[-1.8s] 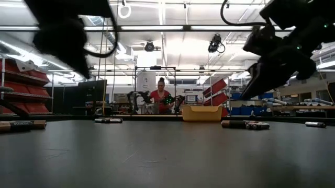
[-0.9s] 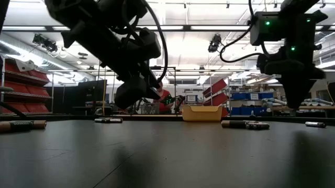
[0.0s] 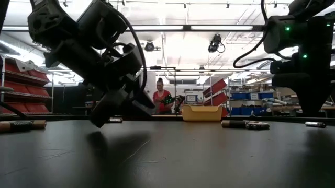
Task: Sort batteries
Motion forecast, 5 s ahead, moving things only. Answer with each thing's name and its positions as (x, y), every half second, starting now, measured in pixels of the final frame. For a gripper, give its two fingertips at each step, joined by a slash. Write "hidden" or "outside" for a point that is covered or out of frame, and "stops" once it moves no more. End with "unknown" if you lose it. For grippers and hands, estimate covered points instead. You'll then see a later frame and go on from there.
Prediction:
silver and black battery: (316, 125) (317, 125) (325, 125) (329, 125) (333, 125) hidden hidden hidden hidden hidden hidden
copper and black battery: (248, 124) (248, 124) (248, 124) (248, 124) (248, 124) (251, 124) (258, 124) (273, 124) (291, 125) (296, 126) (294, 127)
dark battery: (254, 125) (254, 125) (254, 125) (254, 125) (254, 125) (258, 125) (268, 125) (282, 125) (300, 125) hidden hidden
left gripper: (151, 118)/(154, 107) (154, 117)/(157, 105) (154, 115)/(158, 104) (154, 115)/(158, 104) (153, 118)/(156, 107) (152, 119)/(156, 108) (157, 114)/(161, 103) (157, 115)/(161, 104) (155, 116)/(160, 105) (153, 119)/(157, 108) (148, 123)/(154, 112)
right gripper: (310, 118)/(312, 115) (312, 120)/(314, 117) (314, 128)/(315, 124) (307, 126)/(308, 123) (295, 121)/(298, 118) (304, 116)/(306, 113) (326, 114)/(327, 111) (334, 116)/(334, 113) (334, 126)/(334, 121) (329, 133)/(327, 127) (319, 134)/(316, 129)

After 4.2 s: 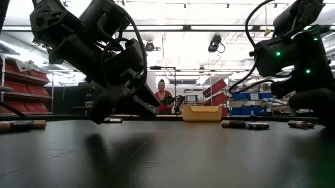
copper and black battery: (298, 125) (295, 126) (293, 128) (291, 130) (286, 129) (281, 128) (276, 127) stops
dark battery: (306, 125) hidden hidden hidden hidden hidden (283, 127) stops
left gripper: (155, 116)/(160, 105) (151, 120)/(156, 109) (146, 124)/(152, 113) (141, 128)/(149, 118) (136, 122)/(145, 111) (130, 115)/(142, 105) (129, 109)/(142, 99) (145, 100)/(155, 91) (165, 91)/(171, 82) (173, 89)/(178, 81) (169, 95)/(175, 87)
right gripper: (334, 132)/(333, 126) (325, 133)/(322, 128) (314, 135)/(312, 130) (304, 136)/(301, 132) (288, 128)/(287, 124) (271, 119)/(273, 116) (262, 115)/(265, 113) (281, 106)/(285, 103) (308, 92)/(312, 88) (323, 89)/(327, 85) outside

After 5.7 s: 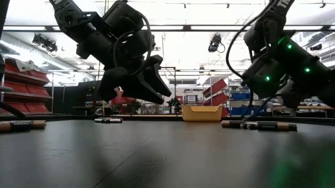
left gripper: (163, 102)/(171, 95) (164, 101)/(171, 94) (166, 92)/(170, 86) (162, 72)/(165, 66) (157, 52)/(160, 45) (153, 34)/(155, 28) (151, 26)/(152, 19) (151, 25)/(152, 18) (151, 25)/(152, 18) stops
right gripper: outside outside outside outside outside (334, 109)/(334, 104) (331, 107)/(334, 105) (319, 99)/(327, 100) (325, 101)/(328, 100) outside outside

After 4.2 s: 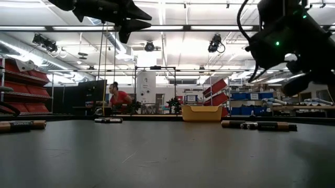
left gripper: (151, 25)/(152, 19) (151, 27)/(152, 20) (151, 28)/(151, 21) (150, 30)/(151, 23) (149, 32)/(150, 26) (148, 31)/(149, 25) (147, 29)/(149, 23) stops
right gripper: (334, 104)/(334, 101) outside outside outside outside outside (334, 112)/(334, 109) outside outside outside outside

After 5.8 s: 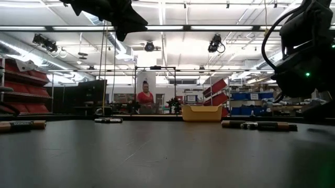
silver and black battery: hidden (333, 123) (333, 123) (333, 123) (333, 123) (333, 123) (330, 123) (323, 123) (311, 122) (307, 122) (307, 122)
right gripper: outside (334, 125)/(334, 123) (323, 118)/(327, 117) (324, 114)/(329, 113) (332, 115)/(334, 114) (334, 119)/(334, 118) (329, 124)/(334, 124) (325, 124)/(332, 124) (310, 122)/(315, 121) (291, 103)/(295, 102) (296, 103)/(301, 103)

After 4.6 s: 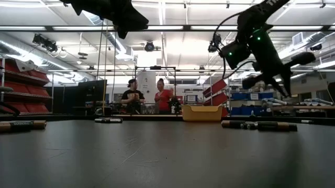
right gripper: (286, 97)/(291, 97) (299, 105)/(304, 104) (304, 111)/(309, 110) (306, 115)/(311, 115) (311, 118)/(316, 117) (310, 112)/(314, 111) (304, 115)/(308, 114) (309, 116)/(314, 116) (309, 117)/(313, 117) (303, 121)/(308, 121) (280, 120)/(285, 119)

